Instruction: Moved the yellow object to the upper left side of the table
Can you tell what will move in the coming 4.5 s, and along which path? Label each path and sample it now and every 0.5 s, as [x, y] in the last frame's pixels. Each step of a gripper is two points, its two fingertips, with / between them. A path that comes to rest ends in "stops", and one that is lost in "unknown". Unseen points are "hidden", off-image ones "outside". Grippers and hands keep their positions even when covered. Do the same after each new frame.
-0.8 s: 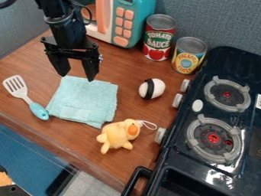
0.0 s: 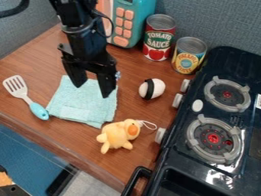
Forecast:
yellow plush duck: [119, 135] [119, 135] [119, 135] [118, 132] [109, 115] [87, 80] [66, 45] [60, 45] [55, 45] [49, 45]
black robot gripper: [79, 87]/[106, 97] [89, 103]/[114, 119] [93, 126]/[116, 141] [99, 133]/[114, 146] [95, 119]/[104, 127] [76, 86]/[85, 90] [57, 54]/[66, 53] [49, 49]/[64, 49] [41, 45]/[62, 44] [33, 41]/[60, 40]

